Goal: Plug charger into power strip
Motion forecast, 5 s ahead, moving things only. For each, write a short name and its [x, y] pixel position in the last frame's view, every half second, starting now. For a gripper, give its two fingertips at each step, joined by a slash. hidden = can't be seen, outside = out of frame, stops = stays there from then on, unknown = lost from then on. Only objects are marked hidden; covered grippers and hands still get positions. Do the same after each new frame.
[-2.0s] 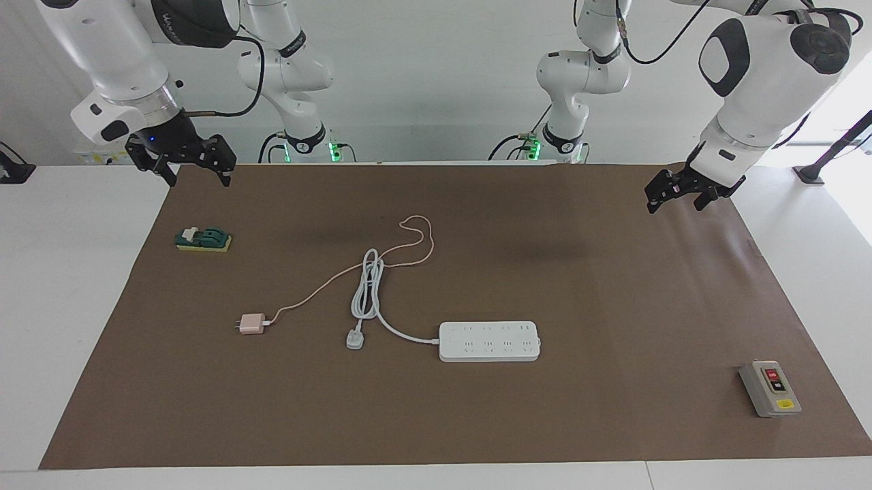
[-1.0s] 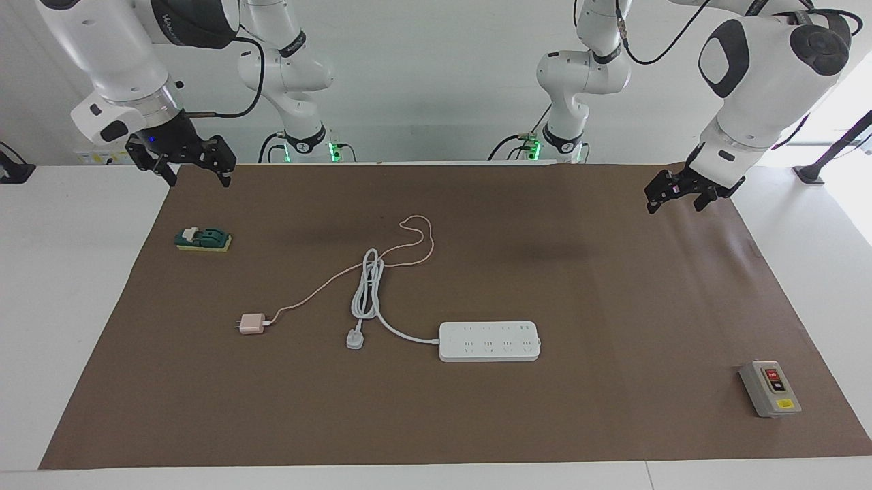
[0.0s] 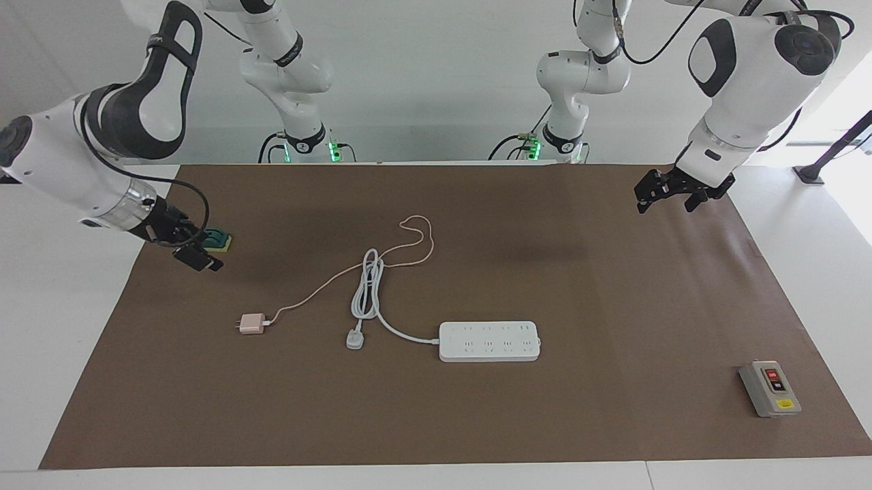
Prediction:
pink charger: [252, 324] [252, 324] [252, 324] [252, 324] [252, 324] [252, 324] [252, 324] [252, 325] [260, 325] [305, 320] [367, 310]
robot's left gripper: [644, 208]/[688, 206] [633, 206]/[677, 206] [602, 210]/[644, 213] [578, 205]/[604, 217] [556, 211]/[564, 230] [553, 237]/[548, 256] [537, 261]/[528, 279] [510, 266]/[505, 285] [505, 269]/[502, 289] stops
robot's right gripper: [204, 238]/[219, 264] [217, 272]/[218, 302] [232, 284]/[230, 316] [242, 293]/[239, 325] [247, 300]/[243, 333] [254, 309]/[250, 342] [252, 311]/[248, 343] [253, 321]/[251, 338] [255, 321]/[254, 339] [300, 315]/[301, 333] [362, 303]/[363, 322]

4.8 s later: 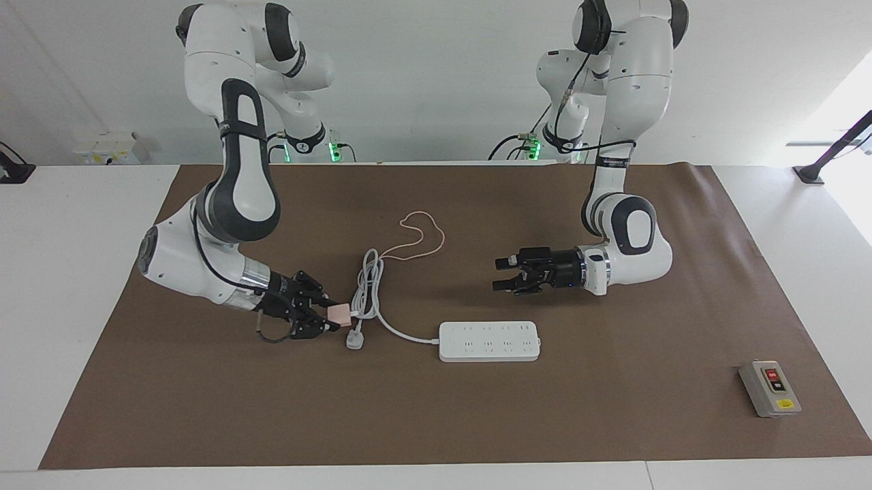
pink charger: [339, 314] [407, 304] [451, 294] [487, 283] [499, 278] [499, 279] [499, 280] [501, 281] [508, 281] [543, 264] [584, 238]
robot's left gripper: [499, 266]/[496, 287] [503, 265]/[499, 286] [507, 262]/[502, 284] [505, 262]/[501, 283] [504, 263]/[500, 285] [504, 263]/[500, 286] [496, 270]/[495, 278] [498, 270]/[496, 278] [506, 271]/[506, 280] [545, 260]/[546, 267] [588, 228]/[591, 232]
robot's right gripper: [335, 309]/[336, 327] [401, 298]/[403, 317] [460, 283]/[462, 302] [481, 277]/[482, 296] [491, 271]/[494, 290] [491, 272]/[494, 291] [491, 273]/[493, 291] [491, 271]/[493, 293] [475, 266]/[477, 305] [410, 274]/[406, 315] [329, 258]/[331, 298]

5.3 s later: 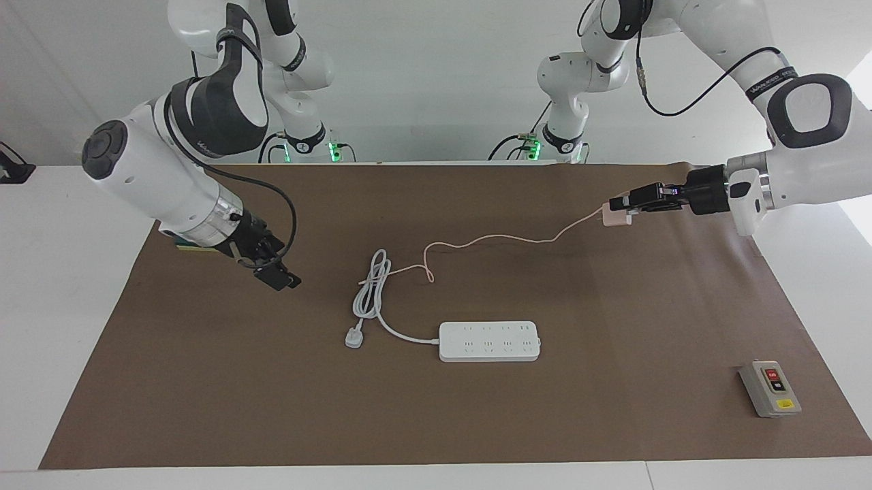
pink charger: [617, 214] [646, 202] [644, 204] [639, 217] [630, 241] [585, 278] [543, 295] [526, 307] [524, 317] [527, 323] [529, 327]
robot's left gripper: [612, 205]/[618, 207] [638, 193]/[648, 194] [639, 197]/[650, 194] [630, 202]/[640, 196] [620, 242]/[625, 232] [577, 282]/[576, 269] [534, 300]/[530, 287] [515, 307]/[511, 295] [517, 320]/[514, 308] [521, 328]/[518, 315] [526, 332]/[522, 319]
robot's right gripper: [283, 250]/[297, 283] [240, 252]/[272, 272] [215, 250]/[258, 259] [199, 234]/[246, 238] [183, 209]/[233, 212] [170, 188]/[220, 188] [175, 177]/[224, 177] stops

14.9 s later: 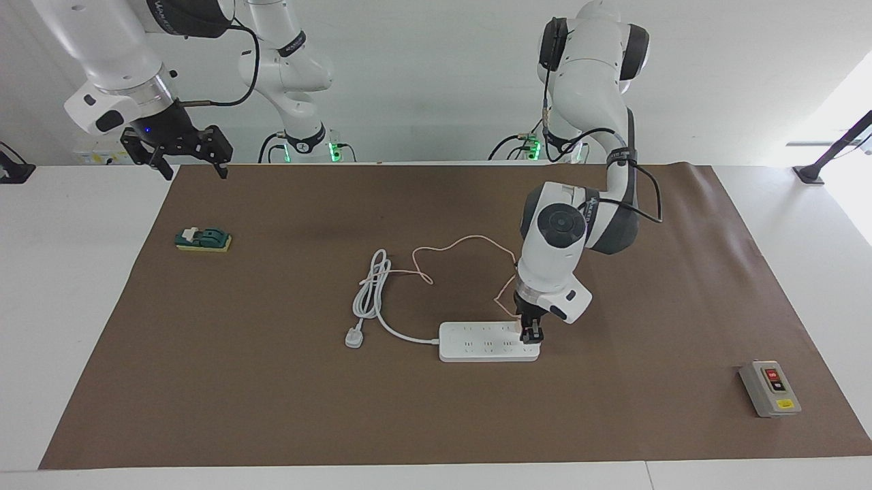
robot's left gripper: [526, 337]/[522, 317] [566, 326]/[560, 288] [640, 291]/[654, 257] [696, 257]/[721, 231] [681, 245]/[706, 223] [662, 242]/[695, 228] [649, 211]/[689, 205] [649, 190]/[690, 185] [649, 191]/[693, 192] [652, 196]/[696, 195] [655, 197]/[700, 195]

